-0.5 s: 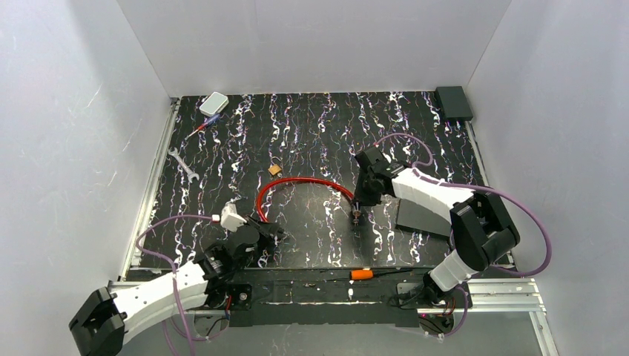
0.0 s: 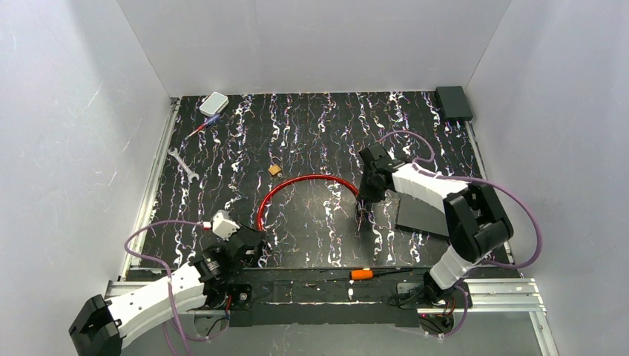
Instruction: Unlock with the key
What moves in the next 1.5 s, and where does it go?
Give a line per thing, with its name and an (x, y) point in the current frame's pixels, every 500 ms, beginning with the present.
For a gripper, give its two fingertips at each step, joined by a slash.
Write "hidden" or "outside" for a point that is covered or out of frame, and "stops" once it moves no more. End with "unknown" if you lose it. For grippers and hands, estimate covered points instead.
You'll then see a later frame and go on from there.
small silver key: (361, 220) (370, 218) (374, 215) (374, 214)
robot's left gripper: (265, 235)/(266, 234) (257, 234)/(263, 228) (239, 215)/(260, 204) (201, 186)/(234, 189)
robot's right gripper: (360, 198)/(366, 200) (352, 193)/(370, 197) (349, 166)/(375, 168) (381, 133)/(407, 138)

